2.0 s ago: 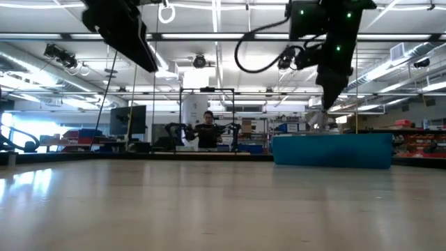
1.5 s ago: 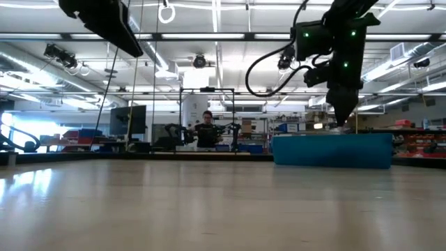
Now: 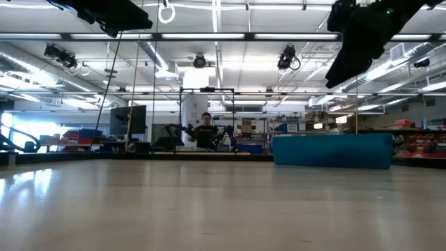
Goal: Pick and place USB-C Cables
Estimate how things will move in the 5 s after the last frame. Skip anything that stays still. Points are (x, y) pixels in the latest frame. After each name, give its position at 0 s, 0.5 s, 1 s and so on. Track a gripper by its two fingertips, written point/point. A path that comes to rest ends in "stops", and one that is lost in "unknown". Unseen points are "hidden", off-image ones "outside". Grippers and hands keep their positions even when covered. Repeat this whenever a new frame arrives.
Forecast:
teal plastic bin: (332, 151) (332, 151) (332, 151) (332, 151) (332, 151) (332, 151) (324, 151) (288, 145) (248, 118) (223, 137) (236, 148)
robot's right gripper: (326, 78)/(326, 86) (324, 101)/(328, 103) (277, 70)/(281, 73) (294, 104)/(299, 103) (311, 128)/(313, 123) (331, 144)/(331, 138) (328, 149)/(327, 147) (301, 145)/(301, 145) (262, 111)/(262, 111) (238, 134)/(238, 134) (246, 143)/(246, 143)

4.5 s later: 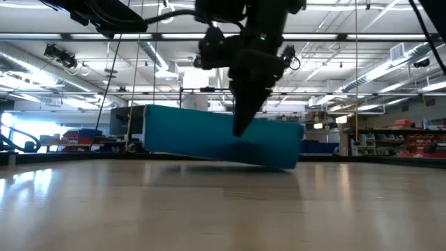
teal plastic bin: (223, 137) (236, 148) (227, 147) stops
robot's left gripper: (146, 28)/(141, 22) (145, 29)/(139, 22) (145, 29)/(139, 22) (145, 29)/(139, 22) (145, 29)/(139, 22) (145, 29)/(139, 22) (145, 29)/(139, 22) (145, 29)/(139, 22) (143, 32)/(138, 25) (140, 23)/(140, 23) outside
robot's right gripper: (238, 134)/(238, 134) (246, 143)/(246, 143) (243, 141)/(243, 141) (242, 142)/(242, 141) (244, 141)/(243, 141) (245, 141)/(244, 141) (240, 135)/(239, 135) (220, 90)/(220, 93) (232, 65)/(232, 67) (240, 31)/(240, 31) (262, 11)/(262, 11)

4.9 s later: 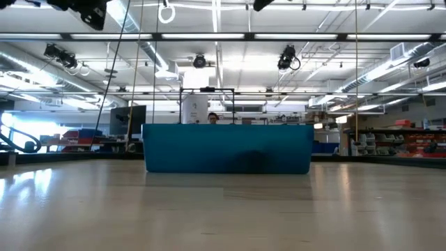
robot's left gripper: outside outside outside (106, 1)/(105, 1) (102, 3)/(102, 3) (111, 18)/(111, 18) (116, 47)/(115, 47) (120, 57)/(120, 57) stops
robot's right gripper: (255, 9)/(255, 9) (302, 40)/(302, 40) (334, 45)/(334, 45) (346, 47)/(346, 48) (347, 56)/(347, 56) (346, 62)/(345, 62) (344, 71)/(343, 71) (339, 75)/(339, 75) (339, 75)/(339, 75) (346, 62)/(346, 62) (353, 63)/(353, 63)

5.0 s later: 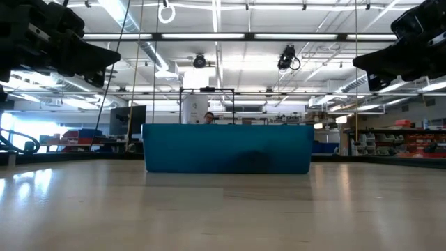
robot's right gripper: (353, 63)/(353, 63) (357, 60)/(357, 60) (356, 61)/(355, 61) (370, 54)/(368, 56) stops

